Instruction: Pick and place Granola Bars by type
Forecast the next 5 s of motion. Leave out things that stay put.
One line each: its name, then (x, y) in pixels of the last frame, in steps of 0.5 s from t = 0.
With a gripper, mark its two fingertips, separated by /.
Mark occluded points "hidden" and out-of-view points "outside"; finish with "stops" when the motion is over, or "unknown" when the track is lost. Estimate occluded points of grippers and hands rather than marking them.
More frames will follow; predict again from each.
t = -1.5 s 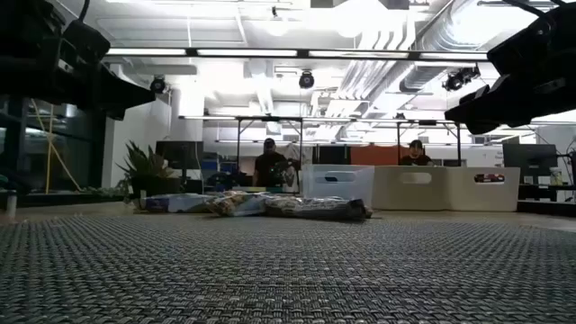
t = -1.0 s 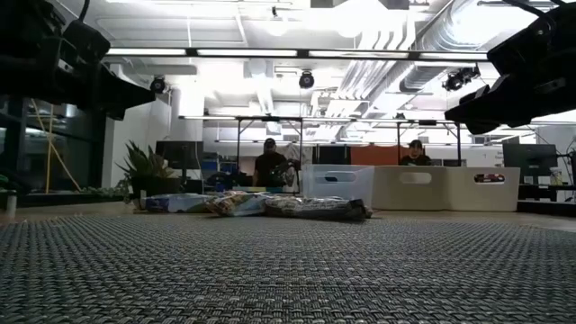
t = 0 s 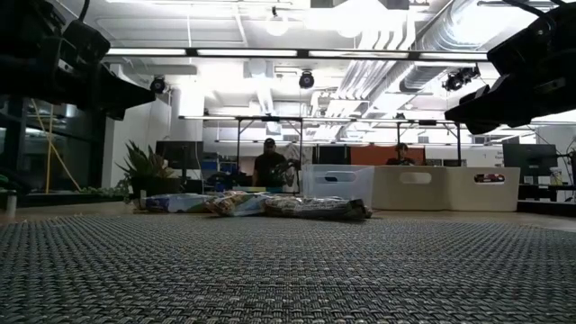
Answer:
robot's right gripper: (448, 116)/(448, 116) (448, 116)/(448, 116) (448, 116)/(448, 116) (448, 116)/(448, 116) (441, 83)/(441, 83) (434, 35)/(434, 35) (385, 26)/(385, 26) (336, 42)/(336, 42) (336, 71)/(336, 71) (337, 128)/(337, 128) (354, 172)/(354, 172)

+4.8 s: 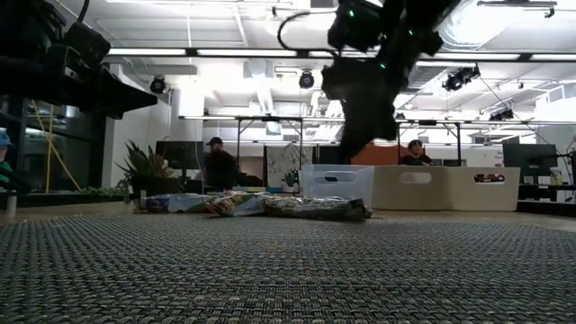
silver wrapped granola bar: (335, 208) (335, 208) (335, 208) (335, 208) (335, 208) (335, 208) (335, 208) (335, 207) (325, 184) (277, 121) (282, 44)
robot's right gripper: (339, 162)/(339, 162) (357, 179)/(356, 180) (350, 177)/(350, 179) (340, 210)/(343, 210) (341, 229)/(345, 224) (346, 231)/(349, 226) (350, 232)/(352, 228) (349, 230)/(350, 229) (333, 194)/(335, 193) (270, 124)/(274, 129) (273, 46)/(277, 53)

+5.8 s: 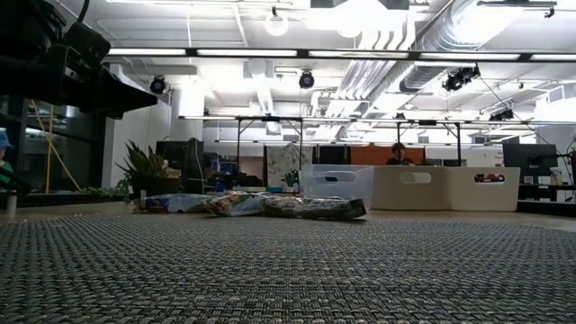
silver wrapped granola bar: hidden hidden hidden hidden (415, 31) (434, 97) (455, 150) hidden hidden hidden hidden
robot's right gripper: outside outside outside (421, 16)/(428, 12) (421, 33)/(428, 30) (416, 103)/(422, 102) (450, 152)/(458, 152) (454, 182)/(462, 183) (450, 182)/(465, 182) (403, 133)/(416, 134) (342, 52)/(344, 66)

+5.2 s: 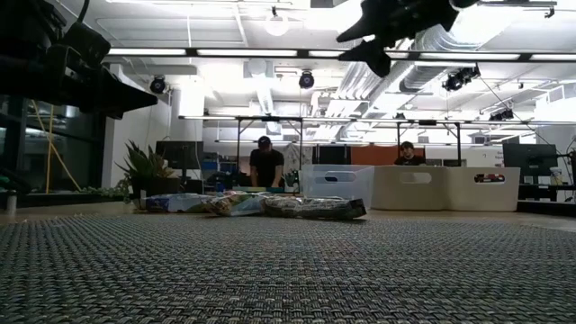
black and white granola bar: (315, 209) (315, 209) (315, 209) (315, 209) (315, 209) (315, 209) (315, 209) (319, 208) (322, 208) (324, 203) (303, 163)
robot's right gripper: (334, 42)/(335, 56) (322, 30)/(323, 44) (311, 70)/(317, 85) (320, 160)/(326, 167) (315, 166)/(322, 174) (281, 184)/(292, 189) (284, 216)/(296, 217) (290, 221)/(297, 220) (294, 223)/(300, 222) (295, 222)/(299, 221) (273, 174)/(277, 178)

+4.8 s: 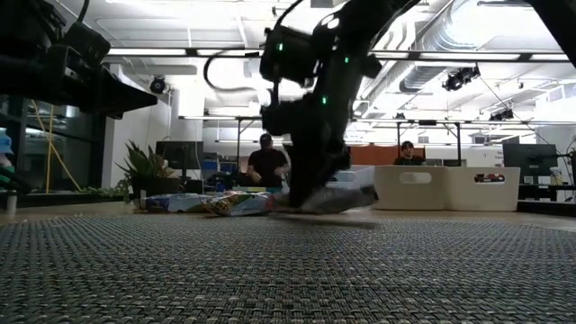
black and white granola bar: (325, 200) (269, 108) (250, 15) hidden hidden hidden (385, 22) (421, 95) (460, 165) (458, 171) hidden
robot's right gripper: (291, 205)/(295, 207) (235, 102)/(239, 109) outside outside outside outside (374, 22)/(380, 18) (411, 100)/(416, 98) (447, 166)/(453, 165) (447, 174)/(454, 172) (429, 170)/(441, 168)

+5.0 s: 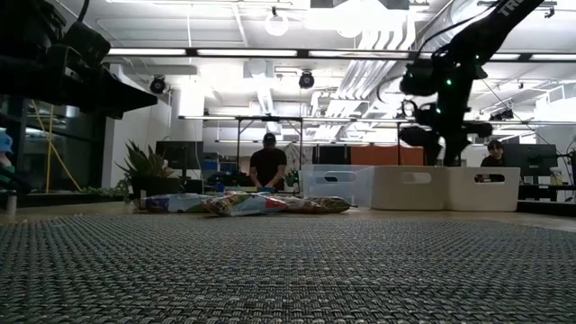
robot's right gripper: (429, 170)/(441, 168) (354, 94)/(362, 97) (318, 38)/(320, 48) (317, 85)/(320, 93) (325, 135)/(325, 138) (329, 165)/(326, 168) (331, 188)/(328, 188) (341, 205)/(338, 203) (335, 217)/(334, 211) stops

